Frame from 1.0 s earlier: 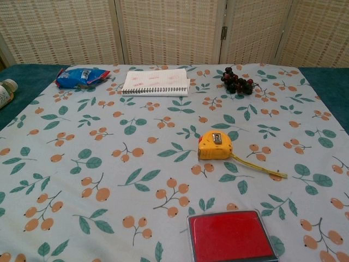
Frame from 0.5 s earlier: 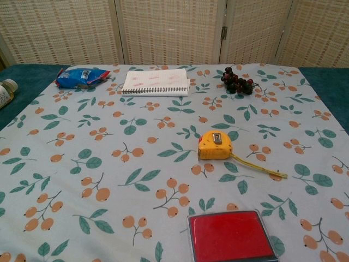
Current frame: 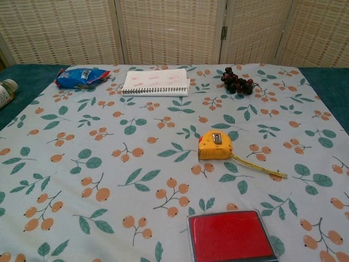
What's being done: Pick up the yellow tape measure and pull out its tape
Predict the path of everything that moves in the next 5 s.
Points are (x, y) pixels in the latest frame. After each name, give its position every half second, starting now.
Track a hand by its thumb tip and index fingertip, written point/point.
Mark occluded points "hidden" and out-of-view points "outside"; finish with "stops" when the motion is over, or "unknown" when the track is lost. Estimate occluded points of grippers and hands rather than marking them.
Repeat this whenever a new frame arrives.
yellow tape measure: (215, 146) (215, 146) (215, 146) (215, 146) (211, 144) (194, 119) (161, 92) (147, 100) (149, 103) (147, 108) (145, 109)
left robot hand: outside outside outside outside outside (12, 88)/(26, 24) (111, 90)/(127, 25) (137, 97)/(154, 34) (136, 98)/(151, 40) (136, 101)/(152, 48) (137, 103)/(153, 52)
right robot hand: outside (249, 153)/(225, 111) (235, 155)/(212, 118) (221, 157)/(200, 127) (214, 155)/(198, 133) (194, 130)/(185, 105) (158, 102)/(158, 74) (144, 110)/(143, 81) (145, 114)/(144, 85) (143, 118)/(142, 89) (141, 119)/(140, 90)

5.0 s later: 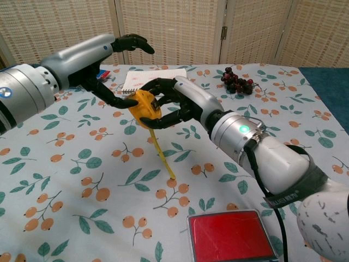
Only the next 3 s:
yellow tape measure: (145, 109) (145, 110) (147, 110) (148, 109) (149, 108) (160, 108) (188, 112)
left robot hand: (137, 103)/(153, 52) (137, 96)/(153, 58) (129, 88)/(141, 57) (124, 83)/(133, 73) (126, 83)/(128, 83) (115, 75)/(117, 75) (76, 56)/(78, 54)
right robot hand: (141, 119)/(140, 90) (141, 120)/(141, 91) (144, 121)/(143, 92) (145, 120)/(144, 91) (146, 119)/(145, 90) (157, 119)/(155, 91) (187, 124)/(182, 97)

